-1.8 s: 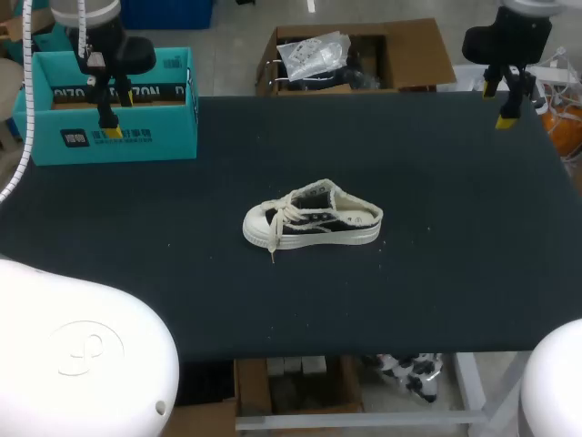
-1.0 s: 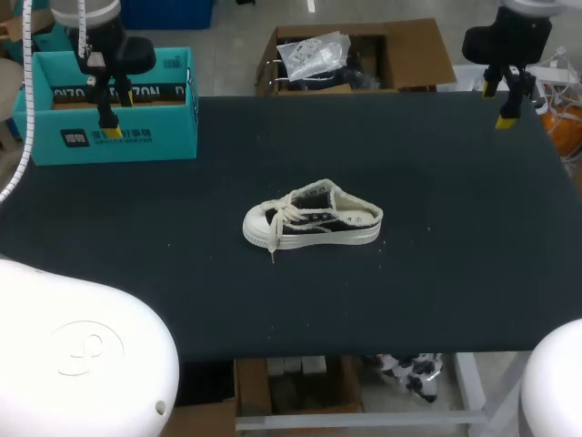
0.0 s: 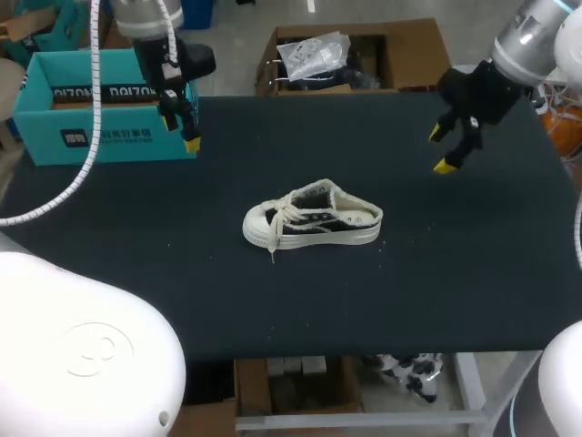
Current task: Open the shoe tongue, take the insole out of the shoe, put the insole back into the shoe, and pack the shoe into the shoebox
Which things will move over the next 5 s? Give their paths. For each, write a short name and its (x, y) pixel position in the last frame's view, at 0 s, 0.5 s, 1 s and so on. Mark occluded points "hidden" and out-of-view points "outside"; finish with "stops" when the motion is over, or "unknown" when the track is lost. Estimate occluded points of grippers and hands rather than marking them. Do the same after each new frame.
robot's left gripper: (182, 132) (197, 145) (235, 152) (272, 164) (284, 172) (287, 175) (289, 177) (314, 182) (324, 190) (320, 189) (284, 186)
robot's right gripper: (440, 150) (420, 170) (410, 188) (394, 211) (382, 223) (369, 223) (362, 224) stops

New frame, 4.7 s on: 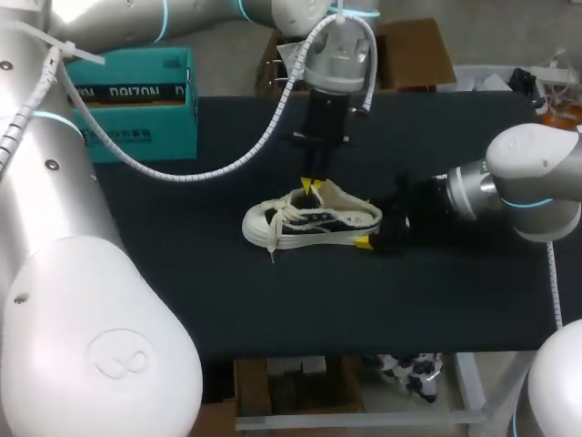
robot's left gripper: (309, 184) (275, 191) (270, 192) (288, 163) (302, 162) (326, 173) (326, 204) (319, 226) (318, 228) (321, 230) (320, 222)

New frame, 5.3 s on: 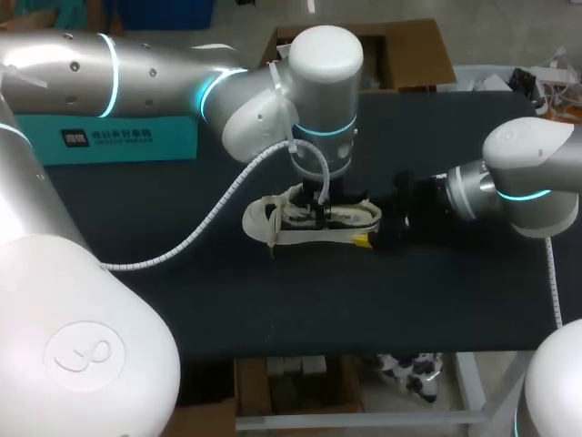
blue and white insole: (317, 218) (319, 216) (322, 215) (324, 216) (326, 217) (326, 217) (327, 215) (332, 211) (336, 208) (344, 198) (357, 185)
robot's left gripper: (321, 217) (322, 217) (323, 208) (328, 202) (345, 206) (357, 213) (363, 215) (365, 208) (368, 198) (364, 183) (366, 167)
robot's right gripper: (362, 224) (362, 224) (362, 225) (362, 225) (362, 225) (362, 225) (362, 225) (362, 225) (362, 225) (362, 225) (375, 227)

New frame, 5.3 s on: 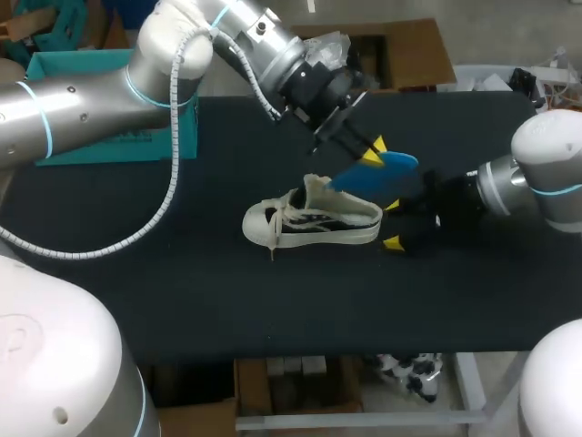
blue and white insole: (371, 174) (387, 134) (349, 122) (285, 122) (221, 148) (186, 170) (174, 173) (187, 170) (214, 150) (224, 136) (229, 137)
robot's left gripper: (379, 155) (386, 112) (344, 97) (265, 92) (197, 121) (154, 143) (148, 148) (164, 144) (196, 122) (200, 106) (211, 105)
robot's right gripper: (391, 225) (411, 208) (411, 194) (390, 171) (353, 176) (331, 184) (329, 188) (328, 187) (327, 190) (329, 201) (334, 209)

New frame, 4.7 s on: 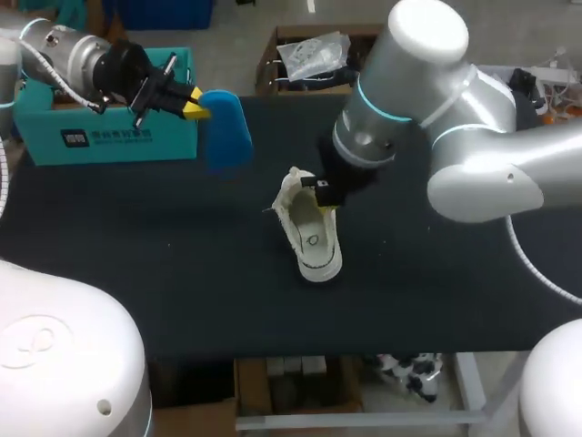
blue and white insole: (226, 132) (231, 140) (236, 148) (258, 166) (288, 186) (303, 189) (307, 186) stops
robot's left gripper: (204, 104) (212, 106) (210, 111) (237, 141) (264, 155) (274, 150) (279, 143) stops
robot's right gripper: (329, 206) (340, 202) (357, 195) (371, 206) (390, 210) (387, 209) (398, 221) (388, 218) (391, 219) (381, 214) (375, 210)

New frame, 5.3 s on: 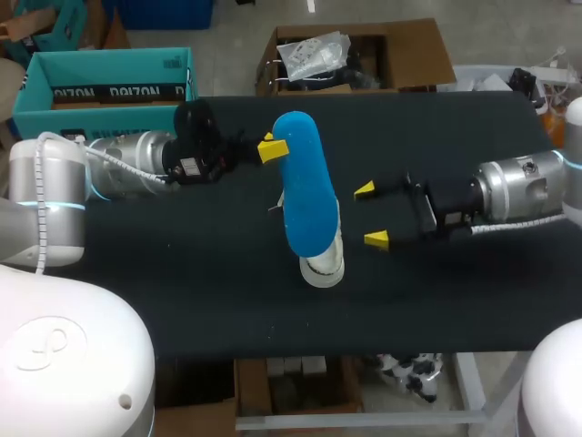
blue and white insole: (306, 185) (325, 186) (331, 192) (330, 197) (338, 210) (342, 218) (345, 225) (348, 232) (347, 230) (344, 227) (338, 222)
robot's left gripper: (279, 143) (298, 157) (306, 166) (304, 172) (277, 166) (272, 153) (266, 141) (265, 145) (265, 144) (265, 144) (259, 146)
robot's right gripper: (367, 218) (361, 226) (350, 224) (347, 226) (354, 239) (355, 235) (355, 249) (358, 247) (357, 245) (357, 245) (349, 237)

